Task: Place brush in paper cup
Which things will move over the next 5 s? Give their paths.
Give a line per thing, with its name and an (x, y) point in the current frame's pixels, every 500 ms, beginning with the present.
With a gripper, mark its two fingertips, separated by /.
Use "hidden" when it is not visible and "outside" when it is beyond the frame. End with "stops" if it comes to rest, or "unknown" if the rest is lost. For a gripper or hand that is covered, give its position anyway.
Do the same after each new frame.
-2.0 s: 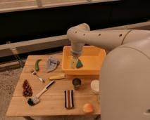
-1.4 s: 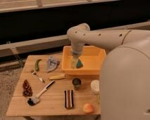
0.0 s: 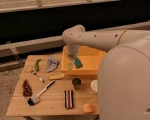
black and white dish brush: (41, 93) (41, 93) (41, 93) (41, 93) (41, 93) (41, 93) (41, 93) (42, 92) (44, 90) (47, 85) (51, 81)
robot's right gripper: (70, 69)/(72, 55) (57, 76)/(55, 62) (53, 82)/(49, 68) (53, 85)/(48, 73) (51, 91)/(45, 78) (50, 93)/(43, 81) (49, 94)/(43, 83) (49, 90)/(47, 85) (52, 86)/(52, 85) (53, 82)/(52, 81) (56, 78)/(55, 77)

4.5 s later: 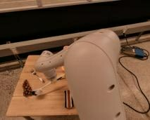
black and white dish brush: (47, 85) (51, 81) (62, 74) (72, 73) (78, 74) (83, 74) (87, 74) (89, 71) (89, 70) (92, 70) (97, 72)
robot's right gripper: (53, 82)/(52, 81) (56, 78)/(55, 77) (66, 71)/(66, 70) (77, 69)/(77, 68) (83, 70)/(82, 69) (88, 69)/(87, 68) (92, 69)/(91, 68) (92, 67)/(91, 66) (92, 67)/(91, 66) (93, 67)/(93, 66) (100, 68)/(99, 67)

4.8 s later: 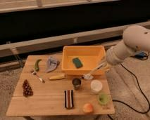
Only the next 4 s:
black and white dish brush: (94, 70) (100, 75) (105, 78) (107, 78) (106, 80) (105, 79) (104, 78) (103, 78) (100, 81)
robot's right gripper: (98, 67)/(98, 65) (103, 71)/(102, 70) (110, 73)/(110, 72) (112, 73)/(112, 72) (111, 76)/(111, 74) (110, 74)/(110, 73) (109, 75)/(108, 70) (110, 79)/(105, 65) (108, 79)/(102, 63)

